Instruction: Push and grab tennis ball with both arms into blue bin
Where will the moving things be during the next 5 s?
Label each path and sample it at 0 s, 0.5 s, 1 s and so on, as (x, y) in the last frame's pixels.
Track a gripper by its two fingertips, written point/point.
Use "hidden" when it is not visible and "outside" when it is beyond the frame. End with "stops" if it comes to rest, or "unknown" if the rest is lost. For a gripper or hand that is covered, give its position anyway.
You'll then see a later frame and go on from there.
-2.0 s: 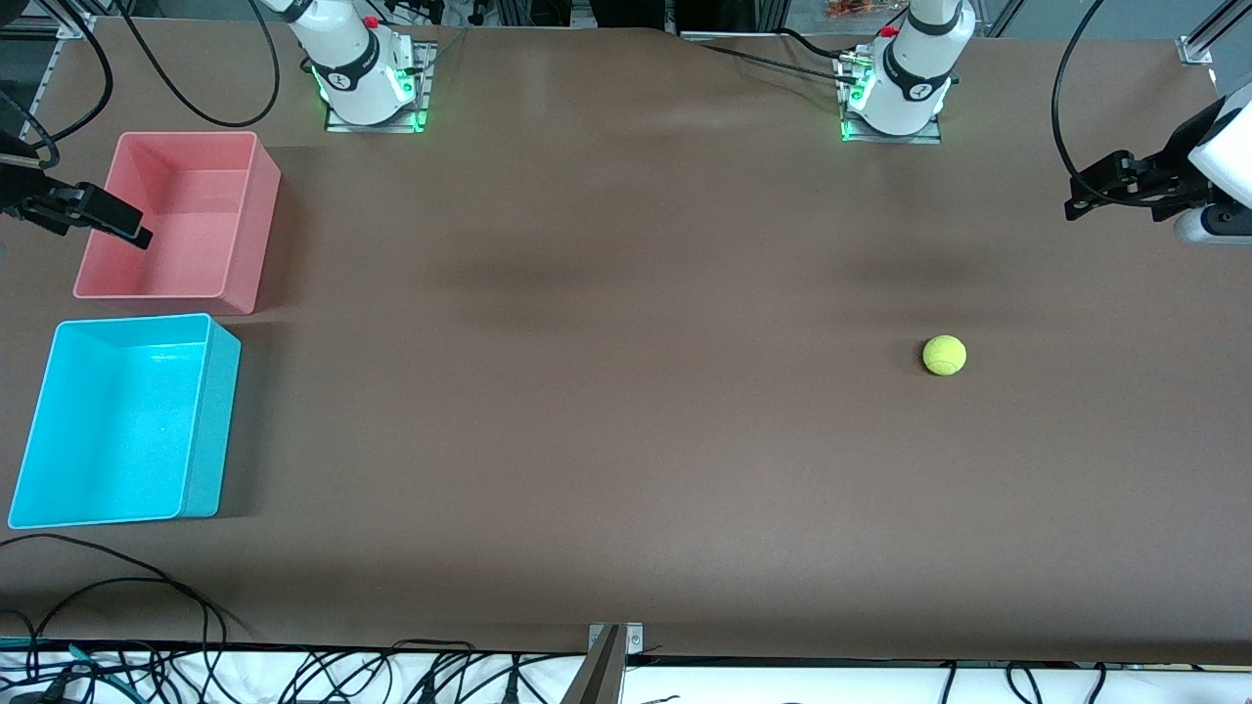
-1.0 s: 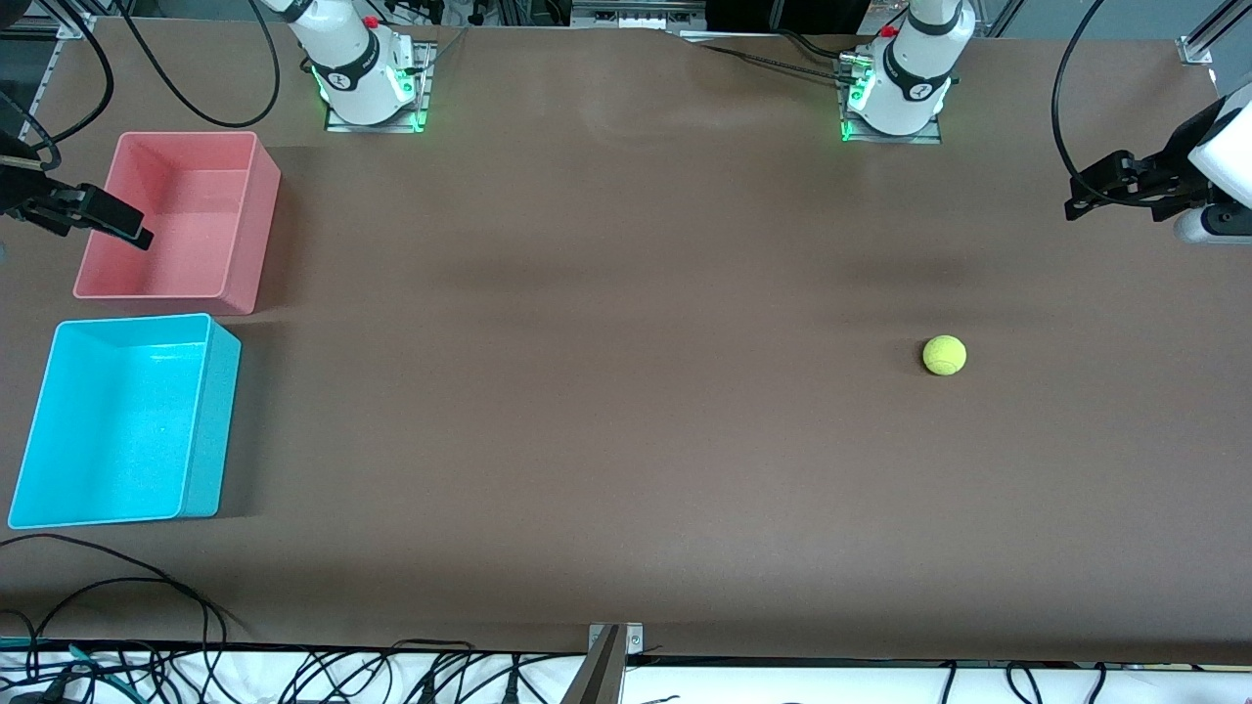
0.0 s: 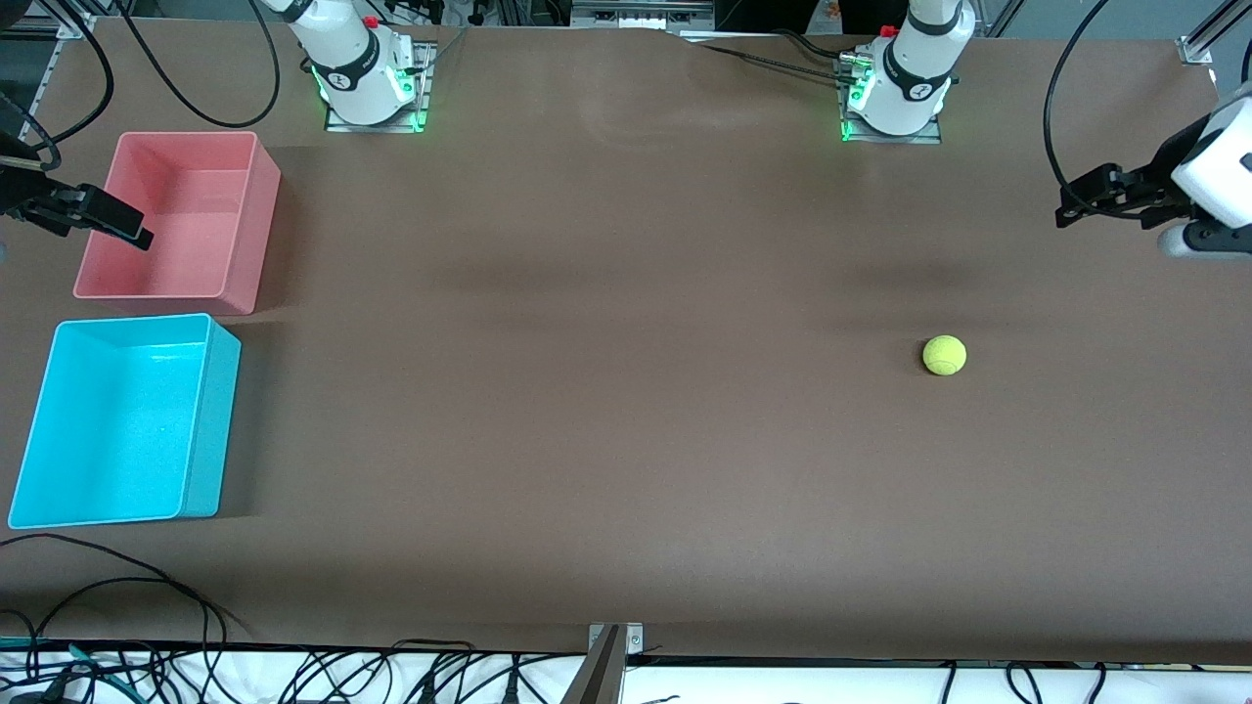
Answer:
robot's left gripper: (1061, 219)/(1138, 221) (1048, 253)/(1120, 252) (1045, 262)/(1114, 260) (1033, 283)/(1098, 281) (1002, 304)/(1061, 301) (989, 309)/(1045, 309) (1003, 309)/(1024, 313) (1019, 319)/(1019, 320) (1007, 326)/(1008, 326) (996, 341)/(996, 342) (985, 351)/(985, 351)

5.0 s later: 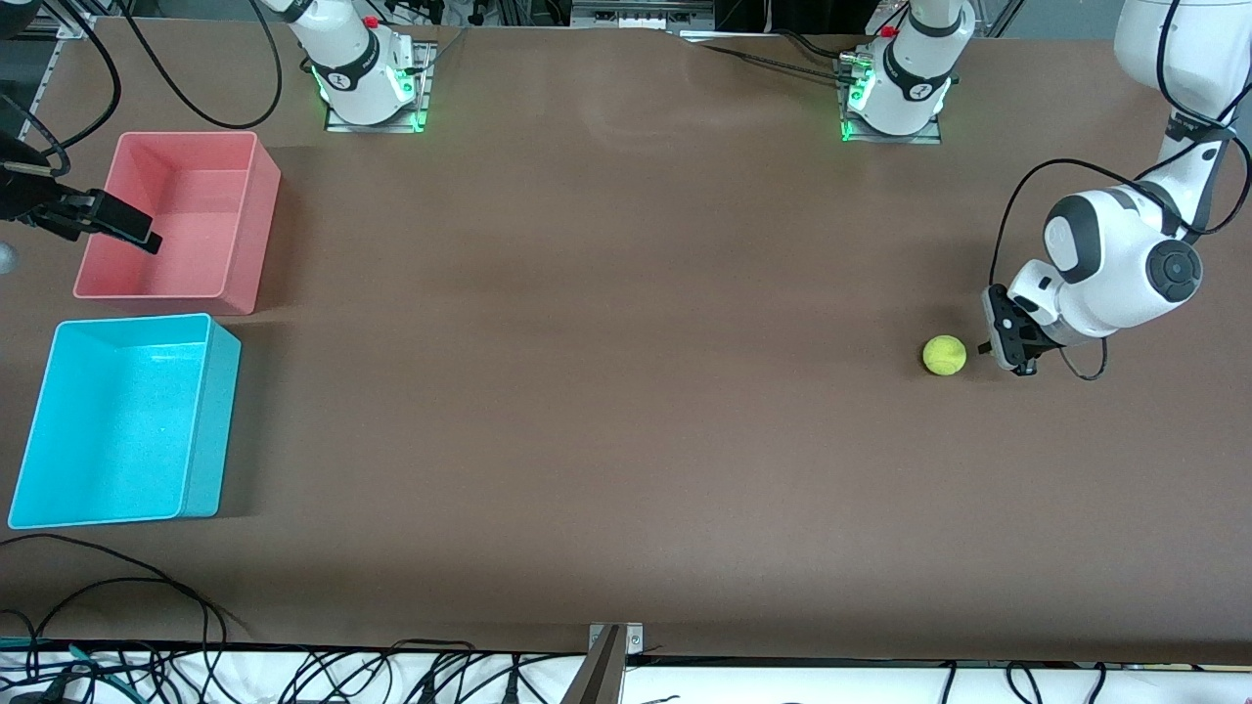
yellow tennis ball: (945, 354) (945, 354) (945, 354) (945, 354) (934, 355) (859, 359) (702, 371) (561, 389) (440, 413) (334, 439) (240, 466)
robot's left gripper: (985, 351)/(985, 351) (980, 361)/(980, 361) (979, 363)/(979, 363) (982, 361)/(982, 362) (977, 360)/(977, 361) (877, 360)/(877, 360) (856, 359)/(857, 359) (858, 359)/(858, 359) (870, 360)/(871, 362) (871, 356)/(875, 367) (877, 341)/(897, 383)
robot's right gripper: (81, 234)/(154, 246) (81, 234)/(154, 246) (81, 235)/(154, 246) (82, 235)/(155, 246) (82, 235)/(155, 246) (83, 235)/(156, 247) (89, 243)/(161, 254) (105, 269)/(176, 279) (120, 276)/(190, 285) (141, 288)/(210, 298) (157, 319)/(225, 327)

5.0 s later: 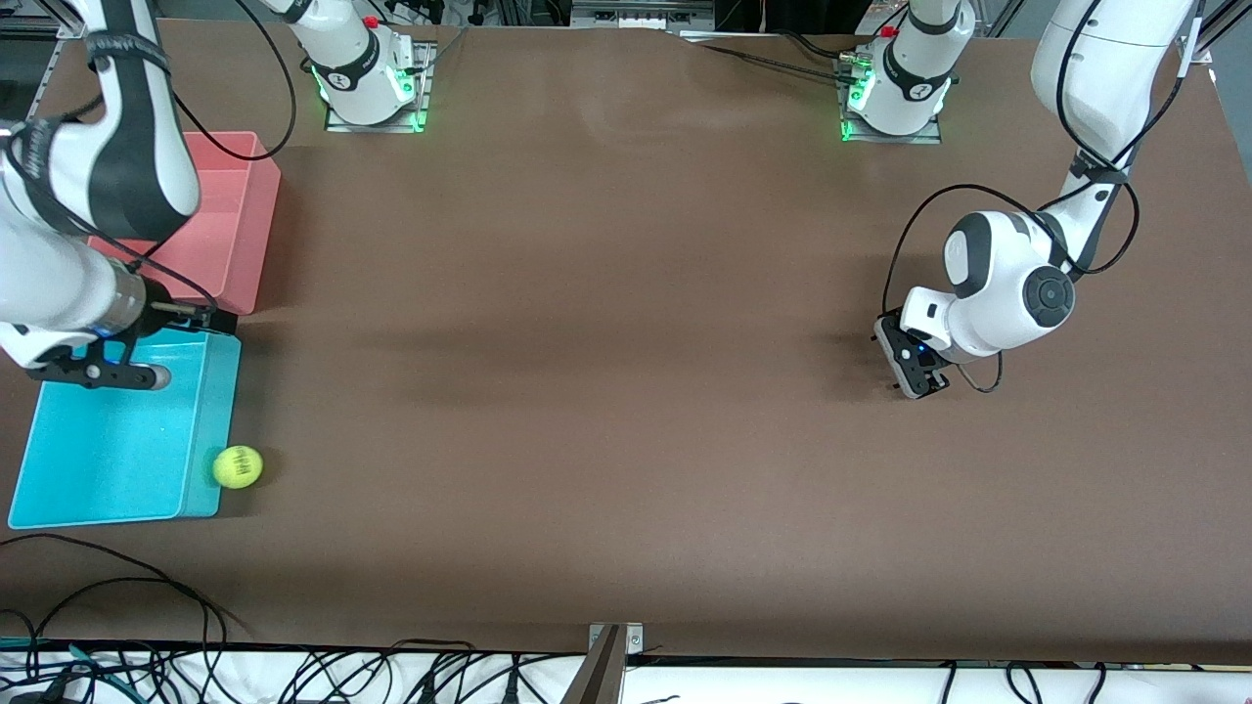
yellow tennis ball: (237, 467) (253, 482) hidden hidden (274, 483) hidden (241, 467) (195, 407) (137, 366) (165, 367) (188, 370)
robot's left gripper: (877, 340)/(898, 383) (887, 342)/(911, 388) (914, 340)/(943, 388) (1008, 317)/(1047, 372) (1052, 267)/(1113, 316) (1053, 220)/(1130, 247) (1069, 204)/(1153, 210) (1060, 211)/(1143, 213) stops
robot's right gripper: (157, 320)/(226, 328) (171, 379)/(242, 379) (219, 477)/(286, 465) (237, 513)/(299, 498) (243, 503)/(303, 487) (255, 493)/(297, 482) (231, 478)/(274, 468) (175, 415)/(220, 403) (126, 374)/(161, 359) (162, 370)/(189, 356) (173, 382)/(205, 366)

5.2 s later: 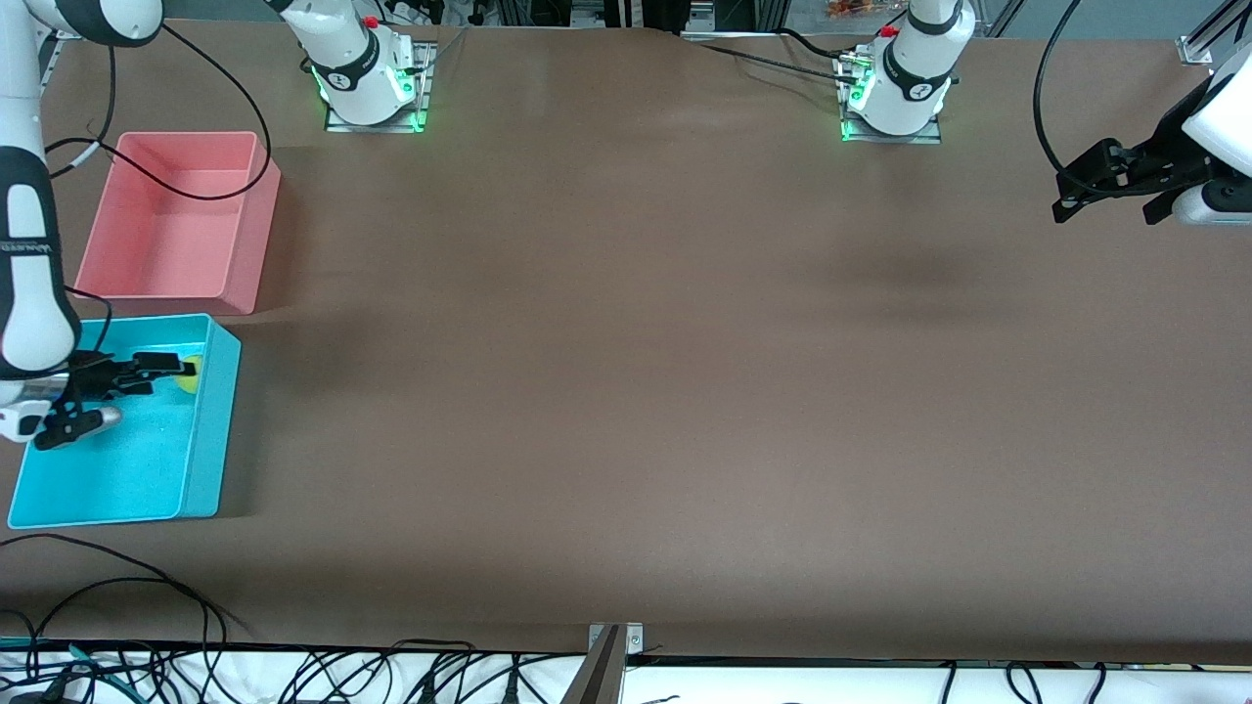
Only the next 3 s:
robot's right gripper: (155, 387)/(194, 369) (64, 357)/(116, 346) outside/(62, 300) (45, 264)/(121, 265) (59, 247)/(134, 254) (50, 236)/(127, 241) (70, 230)/(148, 232)

